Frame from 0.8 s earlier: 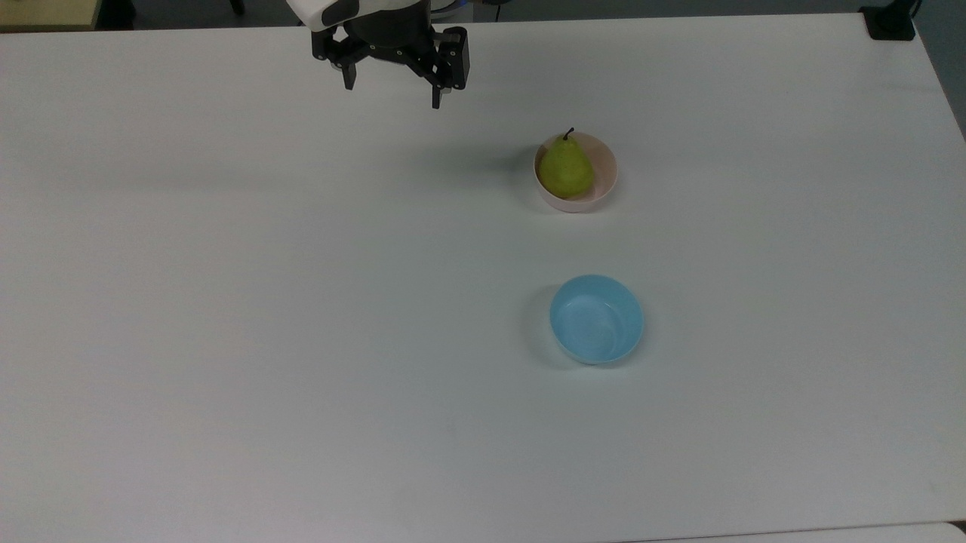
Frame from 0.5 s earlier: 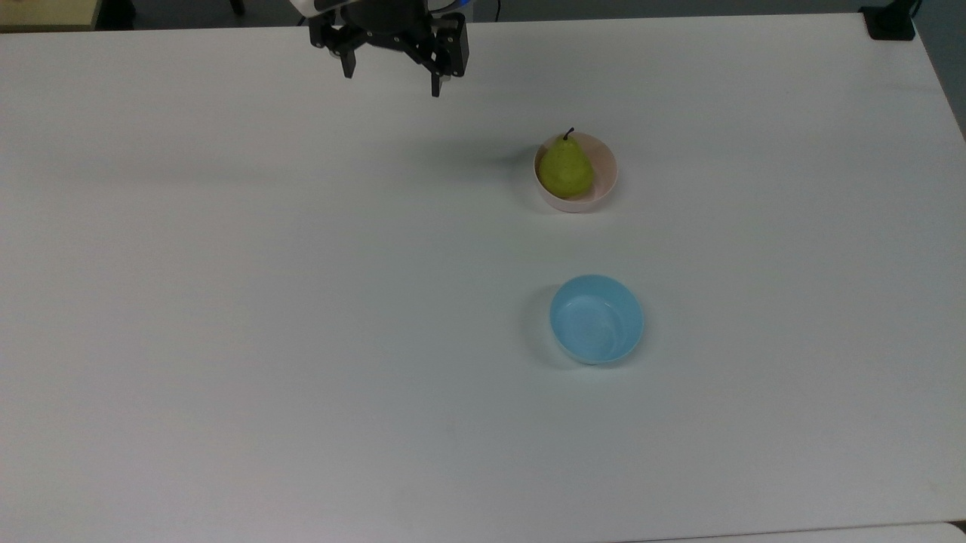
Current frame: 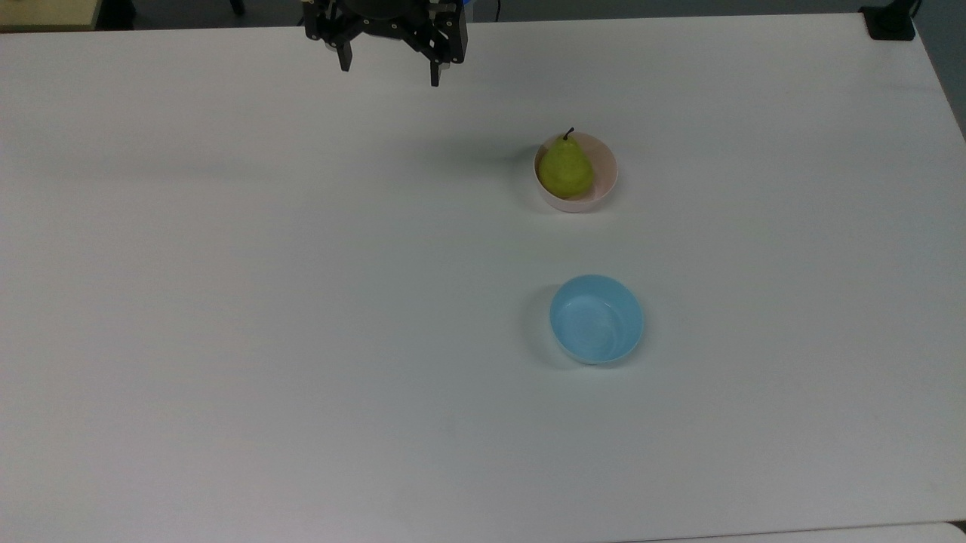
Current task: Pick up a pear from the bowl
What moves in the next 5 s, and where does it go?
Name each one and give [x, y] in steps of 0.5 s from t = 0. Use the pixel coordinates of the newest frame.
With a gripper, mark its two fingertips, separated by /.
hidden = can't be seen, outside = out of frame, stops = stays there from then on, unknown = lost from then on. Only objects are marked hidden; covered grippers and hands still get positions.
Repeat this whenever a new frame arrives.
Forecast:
green pear: [566, 166] [566, 166] [566, 166] [566, 166] [566, 166] [567, 164] [526, 134] [463, 131] [403, 174] [404, 212] [403, 219]
gripper: [353, 65]/[432, 78] [376, 78]/[455, 83] [498, 104]/[568, 93] [536, 146]/[597, 134] [551, 170]/[601, 162] [554, 173]/[597, 167] [528, 129]/[579, 124] [409, 124]/[464, 123] [380, 181]/[432, 181] [379, 210]/[430, 211] [367, 202]/[433, 204]

